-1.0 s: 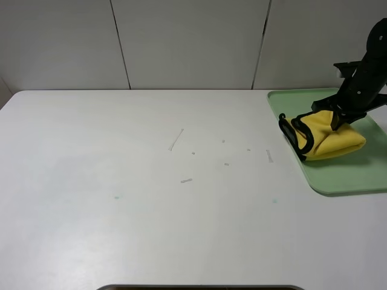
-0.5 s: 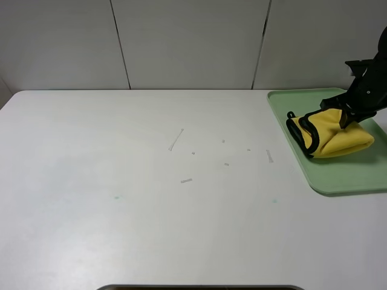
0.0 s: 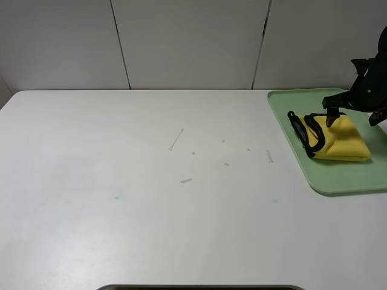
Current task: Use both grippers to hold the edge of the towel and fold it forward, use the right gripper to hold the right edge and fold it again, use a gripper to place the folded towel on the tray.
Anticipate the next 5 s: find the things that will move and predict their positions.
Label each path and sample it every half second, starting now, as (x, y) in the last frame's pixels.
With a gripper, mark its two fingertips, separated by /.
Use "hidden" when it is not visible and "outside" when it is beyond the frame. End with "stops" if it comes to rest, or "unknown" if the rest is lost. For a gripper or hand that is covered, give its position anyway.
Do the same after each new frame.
right gripper: (328, 127)/(372, 126) (344, 109)/(386, 109) (362, 107)/(386, 107) (381, 114)/(386, 114) outside outside outside outside outside outside outside

